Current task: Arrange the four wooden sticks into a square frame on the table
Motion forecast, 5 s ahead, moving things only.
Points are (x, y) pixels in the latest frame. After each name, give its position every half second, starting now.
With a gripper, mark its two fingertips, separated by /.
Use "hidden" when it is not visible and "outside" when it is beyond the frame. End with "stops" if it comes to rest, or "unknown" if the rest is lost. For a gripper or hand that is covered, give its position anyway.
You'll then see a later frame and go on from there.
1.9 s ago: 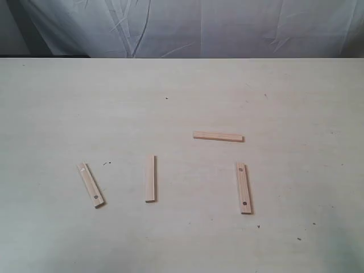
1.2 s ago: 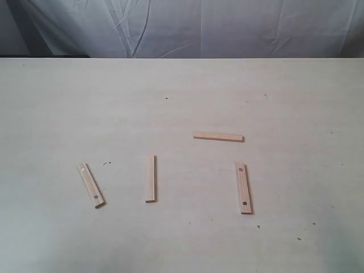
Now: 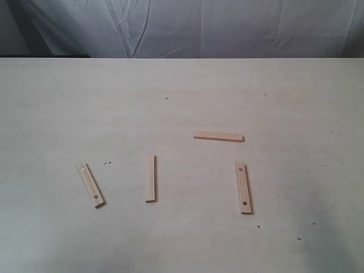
wooden stick with two dots: (244, 188) (244, 188) (244, 188) (244, 188) (241, 171) (238, 158) (238, 155) stops
robot's right gripper: outside (345, 135)/(345, 135) (243, 166)/(246, 166) (231, 185)/(251, 187) (237, 186)/(249, 187) (225, 141)/(237, 141) (232, 145)/(242, 146) (230, 133)/(246, 134) (267, 150)/(267, 150) (313, 138)/(313, 138) (304, 128)/(304, 128)

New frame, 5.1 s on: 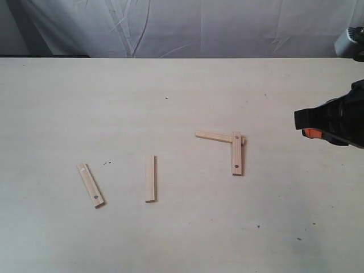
plain wooden stick: (150, 179) (150, 179) (150, 179) (150, 179) (150, 179) (150, 179) (150, 179) (148, 174) (183, 140) (196, 143) (199, 146)
robot's left gripper: outside outside (48, 105)/(49, 105) (155, 156)/(155, 156) (160, 143)/(160, 144) (155, 163)/(157, 163) (144, 175)/(167, 179) (148, 175)/(158, 178) (180, 138)/(191, 141) (195, 142)/(205, 145) (198, 146)/(208, 148)
robot's right gripper: (303, 128)/(303, 128) (317, 170)/(317, 170) (320, 140)/(320, 140) (321, 137)/(321, 137) (323, 137)/(323, 137) (323, 137)/(323, 137) (323, 138)/(323, 138) (323, 138)/(324, 138) (331, 137)/(331, 137) (329, 136)/(330, 136) (329, 135)/(329, 135)

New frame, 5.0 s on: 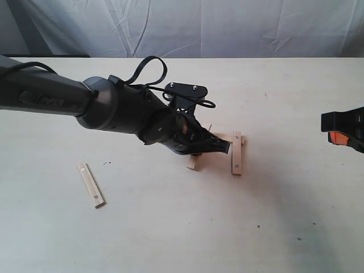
wooden stick with two dots: (91, 185) (91, 185) (91, 185) (91, 185) (91, 185) (91, 185) (91, 185) (91, 185) (91, 185) (91, 188) (151, 152)
robot's left gripper: (198, 146)/(208, 148) (201, 146)/(211, 148) (199, 144)/(209, 146) (196, 143)/(210, 146) (179, 130)/(189, 132) (89, 127)/(90, 127) outside/(0, 89) (2, 77)/(3, 77) (2, 74)/(2, 74) stops
robot's right gripper: (329, 135)/(329, 135) (328, 135)/(328, 135) (328, 134)/(328, 134) (327, 134)/(327, 134) (327, 133)/(327, 133) (304, 150)/(304, 150) (116, 181)/(116, 181) (80, 183)/(97, 174) (78, 185)/(94, 175) (80, 192)/(91, 184) (130, 145)/(139, 137)

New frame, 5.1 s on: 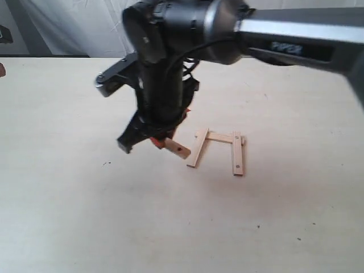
wooden stick with two dots: (167, 143) (229, 154) (219, 157) (217, 155) (216, 159) (216, 162) stops
robot's left gripper: (3, 72)/(3, 72) (34, 73)/(34, 73) (39, 70)/(39, 70) (38, 67)/(38, 67) (38, 67)/(38, 67) (51, 73)/(51, 73) (75, 93)/(75, 93) (10, 110)/(10, 110) stops
robot's right gripper: (155, 148)/(164, 139) (222, 161)/(226, 151) (211, 164)/(215, 154) (210, 160)/(213, 150) (211, 162)/(215, 148) (233, 140)/(234, 139) (292, 127)/(292, 127) outside outside outside outside

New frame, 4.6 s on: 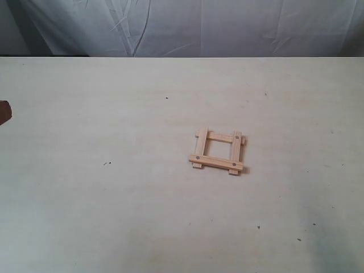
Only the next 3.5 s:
robot's left gripper: (8, 109)/(8, 109) (8, 109)/(8, 109) (8, 109)/(8, 109) (8, 109)/(8, 109) outside outside outside outside

